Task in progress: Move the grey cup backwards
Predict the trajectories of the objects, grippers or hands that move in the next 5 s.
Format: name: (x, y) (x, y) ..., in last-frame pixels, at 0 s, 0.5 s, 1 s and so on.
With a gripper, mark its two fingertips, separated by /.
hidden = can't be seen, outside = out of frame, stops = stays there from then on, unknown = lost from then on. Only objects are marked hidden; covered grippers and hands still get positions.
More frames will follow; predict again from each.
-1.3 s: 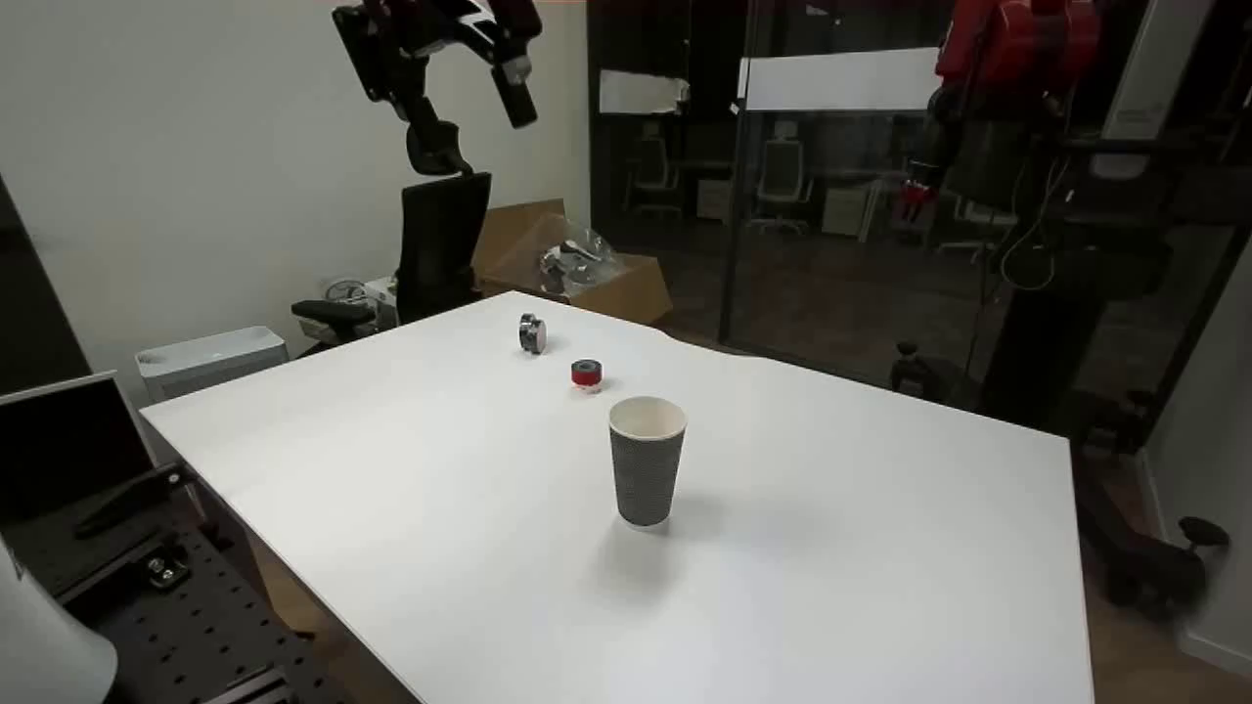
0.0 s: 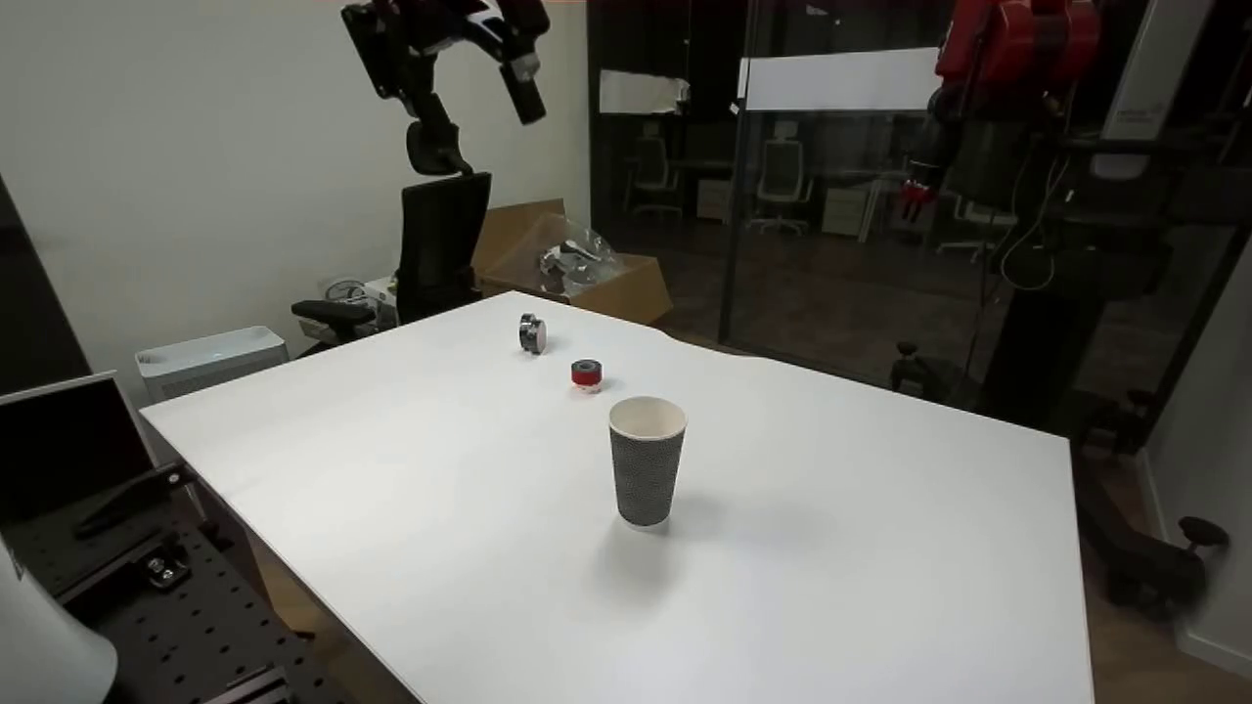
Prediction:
black robot gripper: (444, 145)/(534, 119) (472, 183)/(554, 200) (509, 223)/(589, 242) (547, 265)/(626, 286) (579, 305)/(656, 323) (582, 330)/(655, 346) (582, 356)/(653, 372) (580, 374)/(650, 395) (569, 386)/(636, 412) (574, 407)/(618, 424) (595, 422)/(604, 424)

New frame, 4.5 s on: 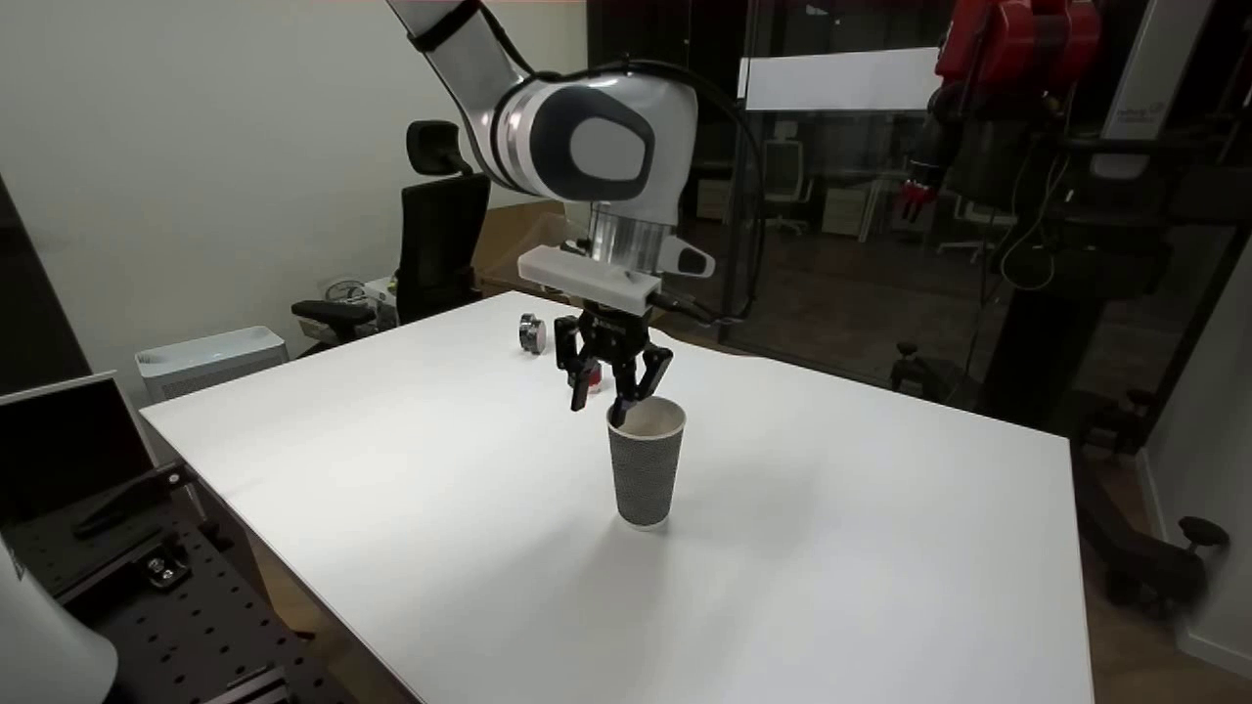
grey paper cup: (646, 462) (636, 462) (640, 446) (646, 392) (652, 363) (666, 366) (676, 368) (673, 375) (670, 382) (666, 386) (661, 387)
black robot gripper: (575, 409)/(616, 424) (596, 421)/(605, 423) (610, 405)/(618, 407) (616, 349)/(624, 349) (623, 320)/(631, 320) (636, 330)/(644, 329) (645, 337)/(653, 335) (644, 342)/(651, 341) (642, 348)/(650, 348) (636, 344)/(659, 348) (627, 333)/(675, 343)

